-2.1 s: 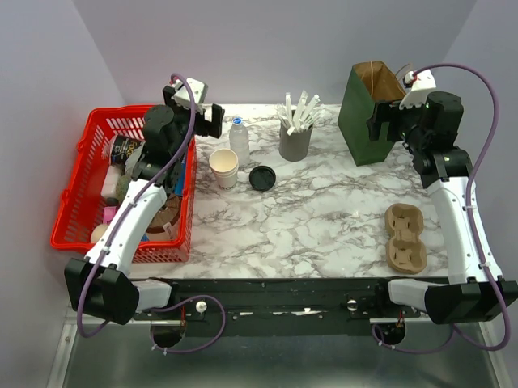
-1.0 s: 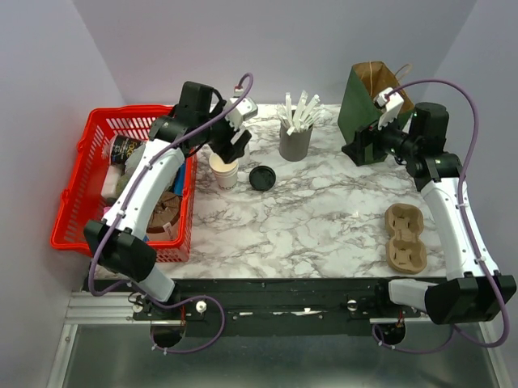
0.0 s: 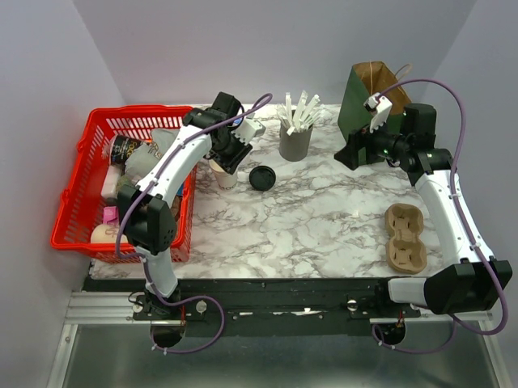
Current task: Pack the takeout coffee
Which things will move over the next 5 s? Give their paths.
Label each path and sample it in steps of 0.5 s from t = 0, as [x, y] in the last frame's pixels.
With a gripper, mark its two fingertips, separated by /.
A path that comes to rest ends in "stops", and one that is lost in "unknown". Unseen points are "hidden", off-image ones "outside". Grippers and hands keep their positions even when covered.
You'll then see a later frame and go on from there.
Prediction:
white paper cup: [224, 167] [224, 167] [224, 167] [224, 167] [223, 167] [220, 169] [217, 171] [214, 173] stops
outer white paper cup: [224, 171] [224, 171] [224, 171] [224, 171] [223, 171] [221, 173] [218, 175] [215, 177] [215, 180] stops
robot's left gripper: [227, 167]/[234, 173] [230, 167]/[234, 170] [231, 166]/[234, 169] [231, 168]/[233, 170] [232, 170]/[232, 170] [229, 161]/[229, 161] [221, 169]/[221, 169] [218, 170]/[218, 170] stops
robot's right gripper: [336, 155]/[355, 142] [335, 156]/[355, 143] [335, 158]/[354, 145] [335, 159]/[354, 147] [335, 160]/[354, 148] [328, 157]/[347, 145] [270, 150]/[287, 143] [240, 162]/[257, 164] [221, 158]/[235, 164] [219, 161]/[232, 168] [219, 163]/[231, 169]

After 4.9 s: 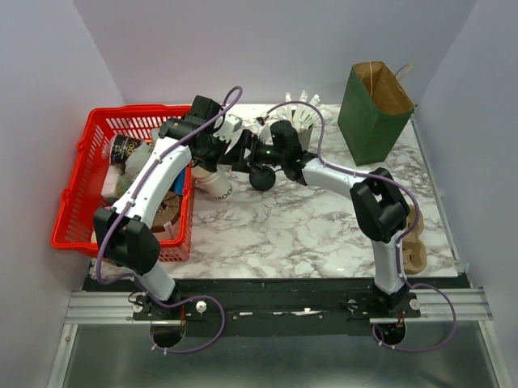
white paper cup: [212, 176] [212, 178] [212, 179] [212, 181] [213, 183] [216, 184] [220, 184] [218, 184] [214, 180] [225, 178] [235, 176]
outer white paper cup: [215, 182] [217, 185] [218, 189] [219, 193] [221, 195] [224, 198] [227, 200] [225, 200] [216, 196] stops
robot's left gripper: [214, 170]/[214, 170] [214, 170]/[214, 170] [214, 169]/[214, 169] [214, 167]/[214, 167] [214, 166]/[214, 166] [218, 168]/[218, 168] [224, 171]/[224, 171] [223, 177]/[223, 177] [221, 176]/[221, 176] [215, 151]/[215, 151] [232, 166]/[232, 166]
robot's right gripper: [219, 163]/[231, 169] [219, 165]/[231, 172] [219, 165]/[233, 172] [222, 170]/[236, 176] [224, 168]/[239, 170] [236, 173]/[251, 166] [245, 203]/[247, 201] [236, 220]/[237, 220] [225, 210]/[227, 210] [237, 195]/[239, 194] [265, 177]/[268, 174]

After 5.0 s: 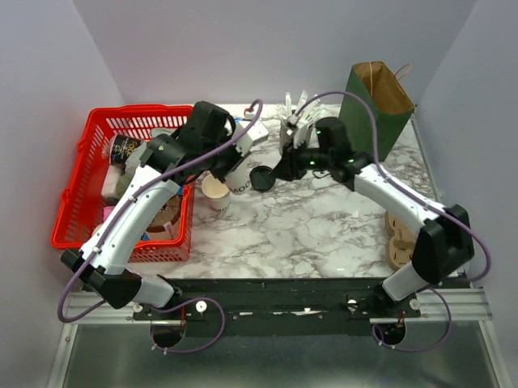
white paper cup: [236, 176] [276, 209] [300, 217] hidden hidden [297, 217] stops
robot's left gripper: [236, 168]/[236, 168] [278, 203]/[278, 203] [306, 219]/[306, 219] [301, 225]/[301, 227] [306, 187]/[312, 208] [271, 165]/[278, 172] [279, 170]/[287, 176] [278, 173]/[282, 176] [272, 175]/[277, 178] stops
robot's right gripper: [271, 173]/[274, 171] [335, 140]/[341, 137] [354, 141]/[362, 138] [353, 148]/[362, 146] [353, 146]/[363, 143] [349, 138]/[358, 136] stops

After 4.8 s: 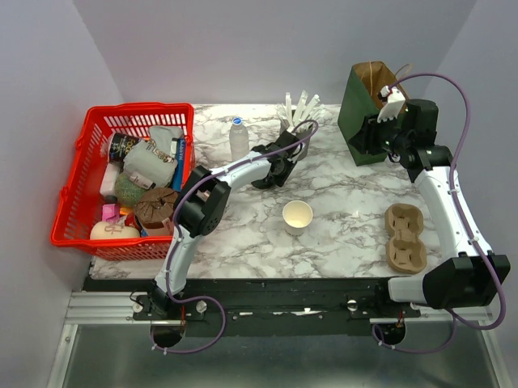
black cup lid: [262, 177] [265, 176] [267, 173] [267, 173] [268, 174] [268, 174] stops
second black cup lid: [262, 178] [265, 177] [267, 174] [267, 174] [268, 174] [268, 175] stops
robot's left gripper: [271, 179]/[278, 183] [274, 177]/[279, 180] [276, 178]/[277, 178] [271, 171]/[272, 171] [271, 176]/[279, 180] [278, 177]/[286, 181] [280, 177]/[285, 180] [282, 180]/[282, 180] [280, 174]/[280, 174] [278, 170]/[284, 173] [279, 176]/[281, 177]

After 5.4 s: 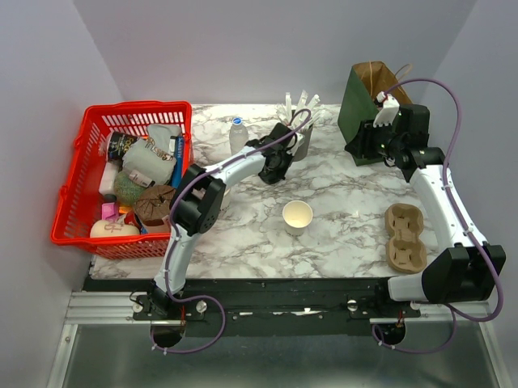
black cup lid: [271, 171] [267, 172] [281, 177] [289, 193] [291, 214] [295, 210] [296, 205] stops
robot's left gripper: [281, 177]/[281, 177] [267, 160]/[267, 160] [282, 180]/[282, 180] [284, 204]/[284, 204] [289, 216]/[289, 216] [297, 211]/[297, 211] [296, 201]/[296, 201] stops
robot's right gripper: [347, 147]/[356, 145] [346, 147]/[356, 146] [335, 161]/[345, 156] [322, 204]/[324, 185] [313, 212]/[314, 191] [315, 213]/[323, 198] [312, 216]/[322, 210] [309, 213]/[319, 210] stops

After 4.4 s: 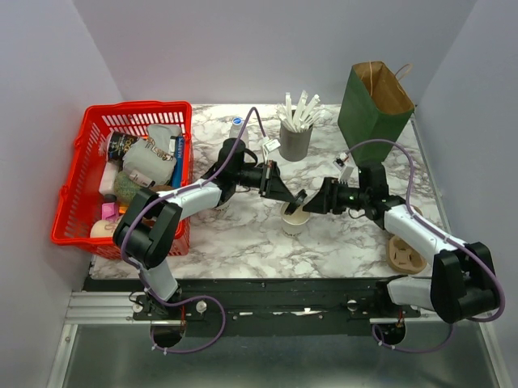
black cup lid: [295, 202] [295, 205] [295, 207] [295, 208] [297, 210] [298, 211] [297, 212] [297, 213] [297, 214] [298, 217] [298, 219]
robot's left gripper: [296, 199]/[296, 199] [295, 201]/[295, 201] [294, 203]/[294, 203] [292, 204]/[292, 204] [289, 203]/[289, 203] [287, 184]/[290, 192] [293, 197]/[295, 209] [296, 194]/[297, 203] [302, 199]/[302, 202] [302, 203]/[302, 203] [302, 205]/[302, 205]
robot's right gripper: [304, 208]/[313, 207] [307, 210]/[316, 210] [308, 211]/[317, 211] [308, 211]/[317, 211] [308, 211]/[317, 211] [307, 211]/[317, 211] [307, 205]/[316, 205] [307, 206]/[316, 206] [307, 206]/[316, 206] [307, 204]/[316, 204] [314, 180]/[324, 170]

